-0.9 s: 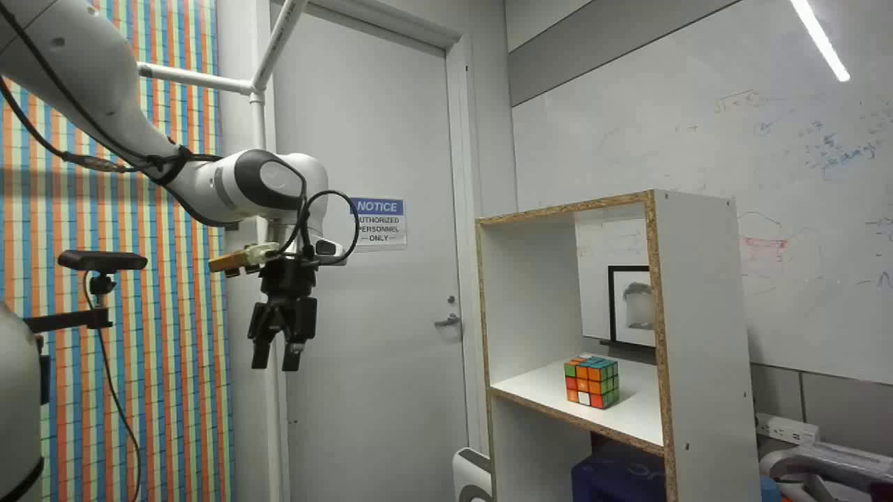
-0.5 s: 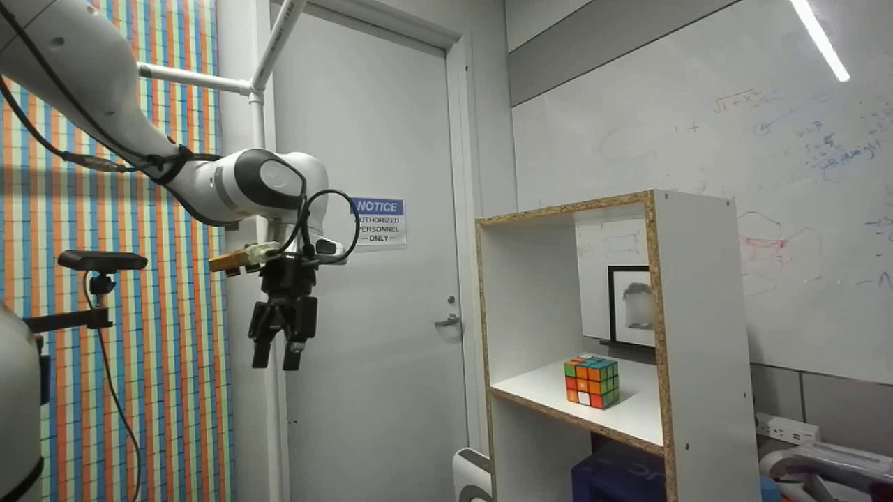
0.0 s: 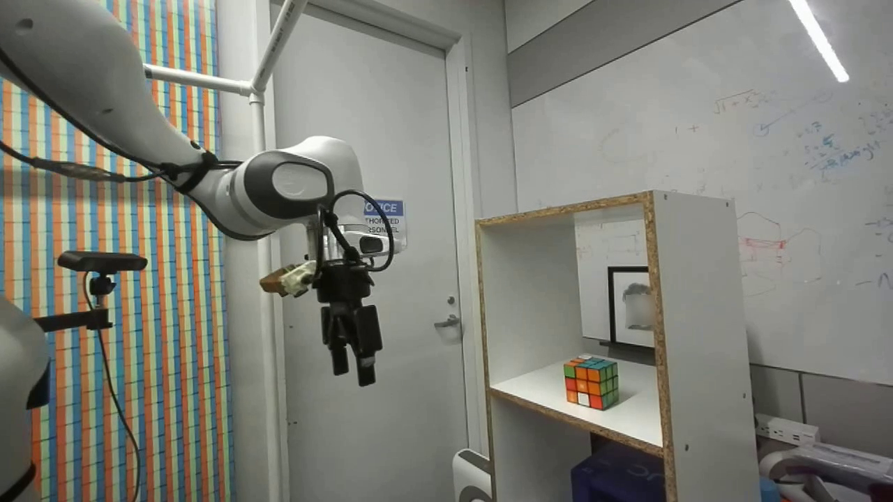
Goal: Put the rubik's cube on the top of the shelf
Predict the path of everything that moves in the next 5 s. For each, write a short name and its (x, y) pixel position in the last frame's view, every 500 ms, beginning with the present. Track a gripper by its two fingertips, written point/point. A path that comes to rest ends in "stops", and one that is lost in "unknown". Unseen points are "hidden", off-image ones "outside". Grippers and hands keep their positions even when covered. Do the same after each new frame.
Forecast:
rubik's cube: (592, 381) (592, 381) (592, 381) (593, 380) (588, 378) (577, 374) (540, 369) (482, 342) (468, 273) (502, 180) (530, 151)
black robot gripper: (340, 374)/(367, 385) (447, 366)/(476, 389) (524, 359)/(558, 385) (567, 363)/(605, 387) (571, 366)/(606, 389) (567, 368)/(598, 387) (531, 365)/(557, 382) (472, 338)/(495, 353) (457, 269)/(480, 282) (492, 179)/(514, 188) (500, 153)/(521, 160)

